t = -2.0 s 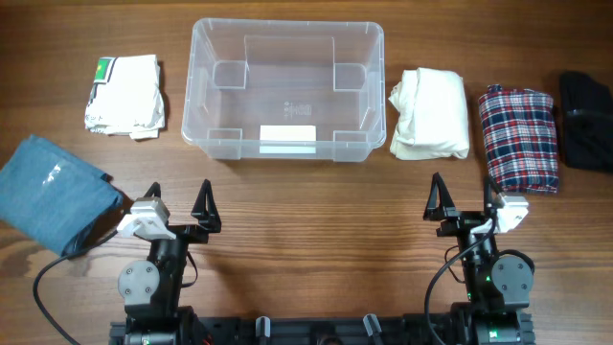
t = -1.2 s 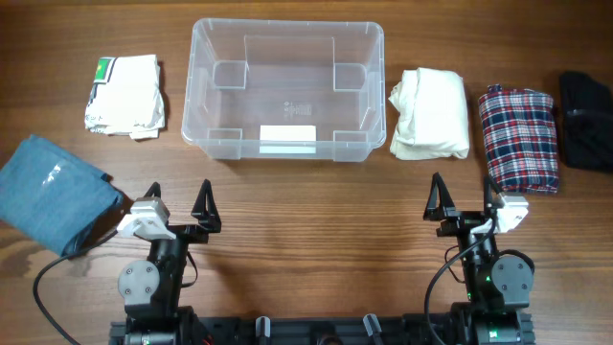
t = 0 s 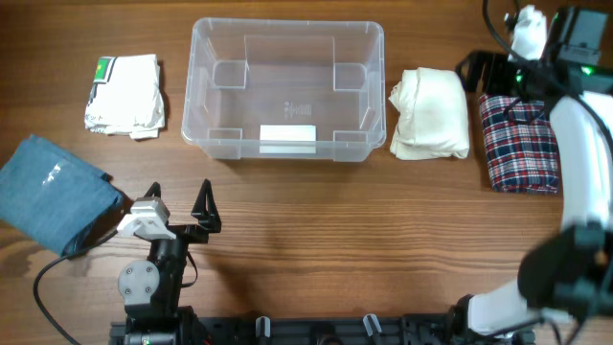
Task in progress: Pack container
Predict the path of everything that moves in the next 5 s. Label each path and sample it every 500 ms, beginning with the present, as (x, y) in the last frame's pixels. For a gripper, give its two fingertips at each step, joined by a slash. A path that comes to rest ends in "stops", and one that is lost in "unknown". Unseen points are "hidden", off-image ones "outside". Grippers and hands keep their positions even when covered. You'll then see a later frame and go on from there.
folded cream cloth: (430, 114) (430, 114) (430, 114) (439, 99) (422, 44) (315, 45) (253, 78) (253, 88) stops
robot's right gripper: (456, 81)/(497, 86) (435, 112)/(465, 119) (441, 114)/(463, 119) (449, 111)/(452, 112) (504, 32)/(509, 34) (305, 41)/(312, 43) (267, 81)/(273, 82) (252, 82)/(286, 89) (278, 87)/(305, 90) (292, 90)/(297, 90) (283, 92)/(295, 91)

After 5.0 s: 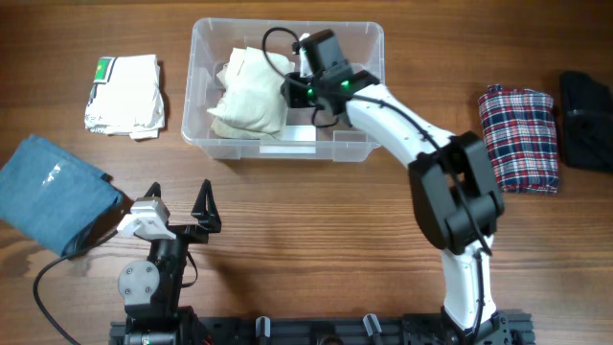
folded plaid cloth: (519, 140) (519, 140) (519, 140) (519, 140) (507, 132) (440, 100) (374, 69) (327, 58) (322, 83) (325, 86) (327, 90)
robot's right gripper: (283, 92)/(295, 91) (472, 18)/(520, 35) (539, 104)/(579, 127) (527, 133)/(555, 148) (523, 130)/(525, 131) (503, 4)/(506, 5) (371, 5)/(374, 8) (334, 47)/(336, 49) (328, 74)/(331, 76) (323, 69)/(333, 78) (318, 55)/(359, 71)

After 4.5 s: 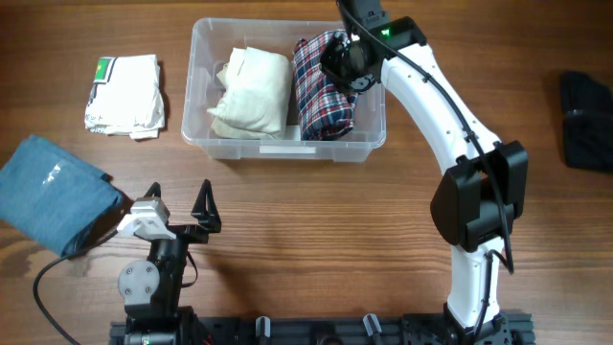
folded plaid cloth: (325, 86) (327, 90) (329, 94) stops
rolled black garment: (588, 121) (588, 121) (588, 121) (588, 121) (546, 84) (504, 47) (463, 10) (420, 31) (377, 53) (334, 75) (337, 76)
robot's right gripper: (323, 69)/(333, 78) (318, 55)/(359, 71) (597, 23)/outside (590, 114)/outside (583, 132)/(606, 138) (570, 107)/(571, 108) (466, 8)/(467, 9) (338, 63)/(339, 63) (341, 90)/(342, 90) (327, 90)/(372, 101) outside/(601, 42)

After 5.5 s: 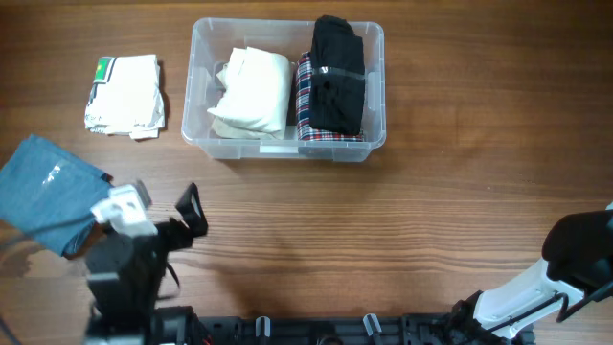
folded blue jeans: (56, 195) (56, 195) (56, 196) (60, 200) (63, 199) (60, 195) (55, 194) (55, 194) (54, 194) (82, 146) (117, 87)
robot's left gripper: (141, 198)/(193, 187) (121, 174)/(163, 145) (72, 193)/(102, 158) (85, 216)/(114, 190) (95, 223)/(112, 209) (82, 199)/(114, 170) (13, 189)/(39, 144) (44, 165)/(91, 141) (56, 179)/(100, 159) (74, 181)/(75, 181) (110, 102)/(112, 101)

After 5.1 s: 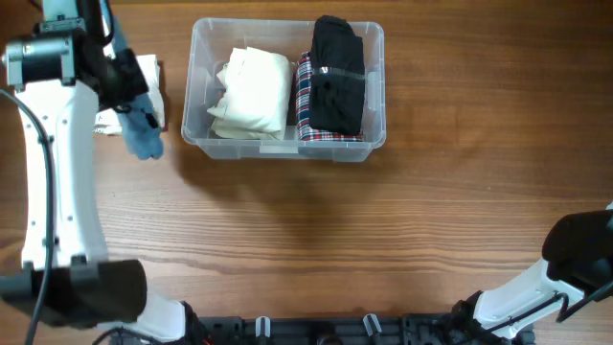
folded blue jeans: (125, 75) (194, 47) (217, 72) (219, 76) (231, 83) (242, 90) (252, 96) stops
white shirt with green print: (125, 96) (125, 96) (125, 96) (125, 96) (125, 96) (125, 96) (124, 95) (114, 93) (140, 79) (188, 57) (213, 73)
robot's left gripper: (121, 88)/(123, 88) (193, 42)/(195, 42) (202, 78)/(204, 79) (196, 67)/(224, 73) (168, 37)/(202, 35) (118, 92)/(158, 80) (140, 87)/(179, 87) (129, 90)/(146, 91) (116, 60)/(117, 60) (222, 33)/(223, 33) (206, 54)/(209, 55)

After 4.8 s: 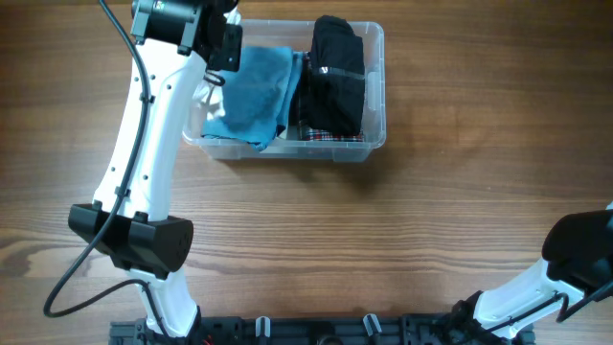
white shirt with green print: (200, 69) (231, 80) (244, 84) stops
robot's left gripper: (205, 51)/(207, 51) (225, 53)/(246, 58) (256, 113)/(264, 115) (277, 122)/(281, 123) (270, 73)/(304, 78) (146, 130)/(220, 140) (145, 155)/(202, 160) (170, 181)/(218, 184) stops
robot's right gripper: outside outside outside outside outside outside outside outside outside (583, 20)/outside outside

